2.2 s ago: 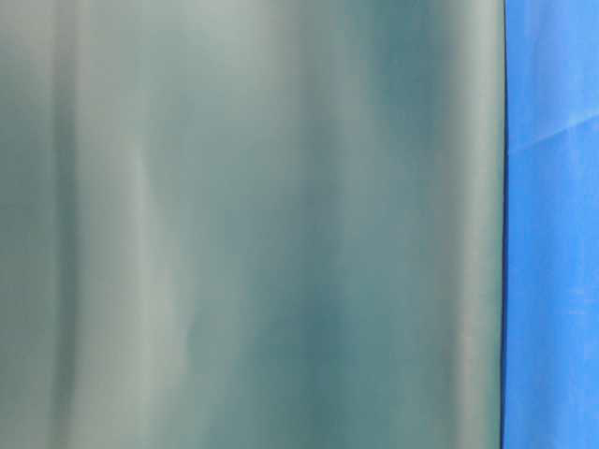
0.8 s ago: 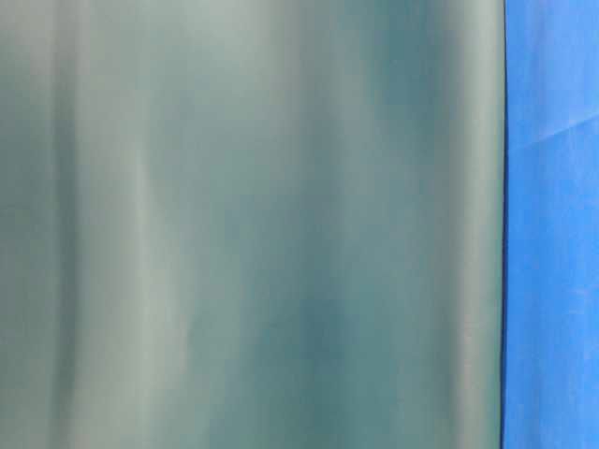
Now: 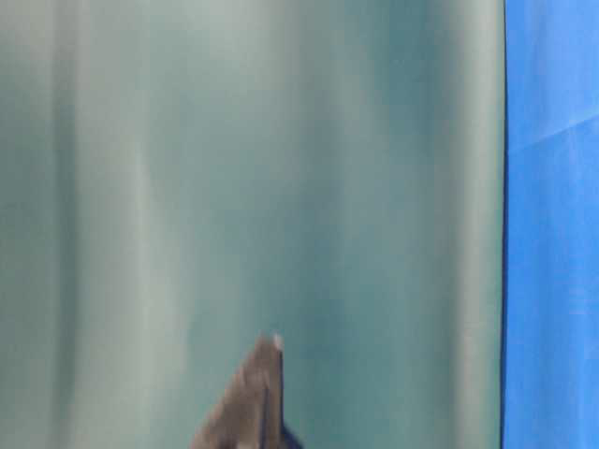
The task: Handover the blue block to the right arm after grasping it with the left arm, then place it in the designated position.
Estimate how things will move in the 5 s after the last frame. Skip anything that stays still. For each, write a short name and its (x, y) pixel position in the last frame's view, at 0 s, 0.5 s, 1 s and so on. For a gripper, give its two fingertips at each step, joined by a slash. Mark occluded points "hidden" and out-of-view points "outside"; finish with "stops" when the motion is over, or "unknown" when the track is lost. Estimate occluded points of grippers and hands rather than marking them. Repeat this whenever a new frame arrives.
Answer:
left gripper: (266, 340)/(277, 342) (264, 183)/(282, 191) (313, 131)/(329, 140) (399, 153)/(405, 159) (484, 175)/(481, 179) (520, 184)/(513, 187) (532, 180)/(523, 184) outside outside outside outside

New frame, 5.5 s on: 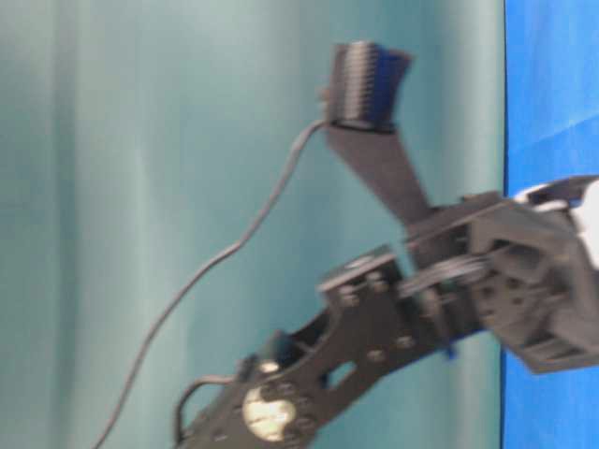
blue block: hidden (518, 198) (395, 235) (341, 252) (341, 252) (341, 252) (323, 251) (260, 274) (225, 294) stops
left gripper: outside (563, 198)/(554, 202) (431, 236)/(423, 237) (373, 253)/(366, 253) (373, 252)/(365, 253) (373, 252)/(366, 253) (354, 249)/(349, 251) (280, 268)/(287, 277) (238, 285)/(252, 298) stops

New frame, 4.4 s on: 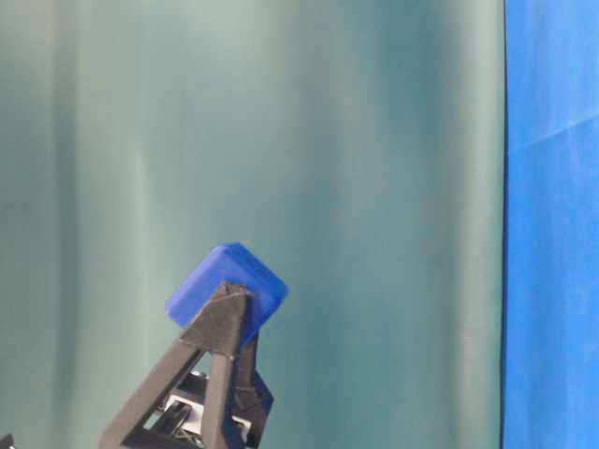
right gripper: outside outside outside outside outside outside (165, 29)/(284, 1) (150, 105)/(270, 76) (145, 225)/(266, 195) (158, 327)/(281, 297) (179, 347)/(286, 321)

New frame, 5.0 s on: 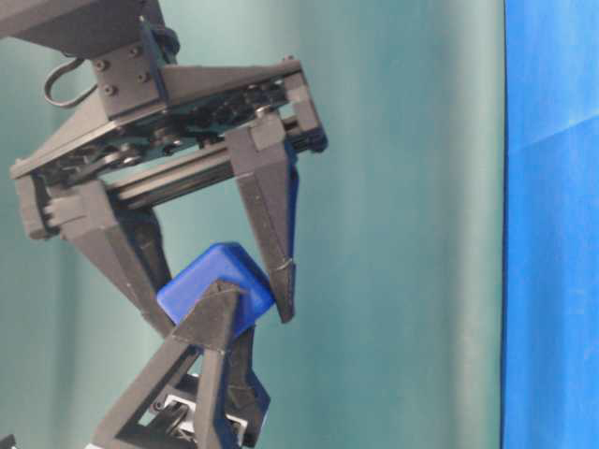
blue block: (217, 294) (221, 294) (220, 295) (210, 235) (200, 175) (191, 119) (182, 69) (174, 68) (178, 66) stops
left gripper: (229, 283)/(247, 297) (234, 284)/(250, 298) (228, 289)/(254, 300) (214, 311)/(242, 307) (199, 333)/(230, 313) (193, 353)/(225, 327) (189, 370)/(222, 341) stops
right gripper: (181, 347)/(286, 321) (185, 349)/(291, 319) (185, 348)/(288, 319) (182, 291)/(280, 258) (178, 233)/(271, 196) (173, 179)/(261, 140) (168, 132)/(249, 92) (171, 124)/(222, 83) (191, 119)/(210, 86) (208, 114)/(200, 88) (209, 114)/(200, 88)

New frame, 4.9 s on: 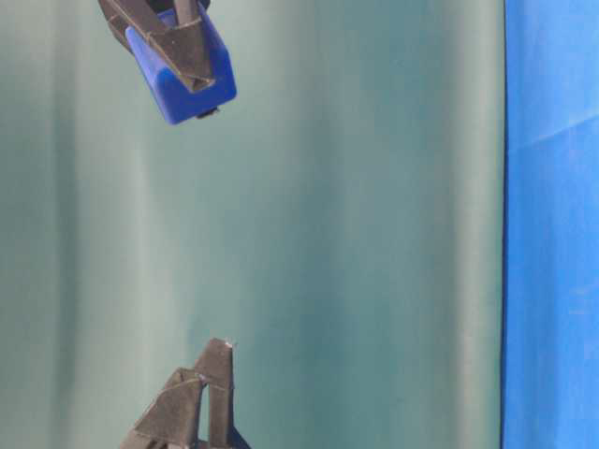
blue block: (182, 65) (182, 65) (191, 63) (222, 51) (264, 28) (280, 19) (285, 21) (360, 60) (524, 110) hidden hidden
right gripper: (209, 114)/(200, 88) (209, 114)/(200, 88) (219, 111)/(213, 86) (251, 95)/(249, 71) (294, 65)/(298, 43) (311, 54)/(316, 32) (314, 54)/(323, 32) (385, 88)/(406, 71) (543, 138)/(587, 120) outside outside

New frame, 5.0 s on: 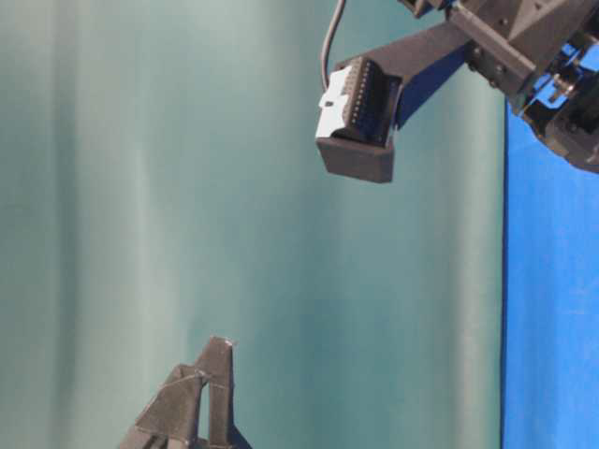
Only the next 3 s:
right gripper: outside outside outside (577, 177)/(589, 139) (340, 125)/(351, 95) (268, 94)/(262, 60) (237, 70)/(224, 32)

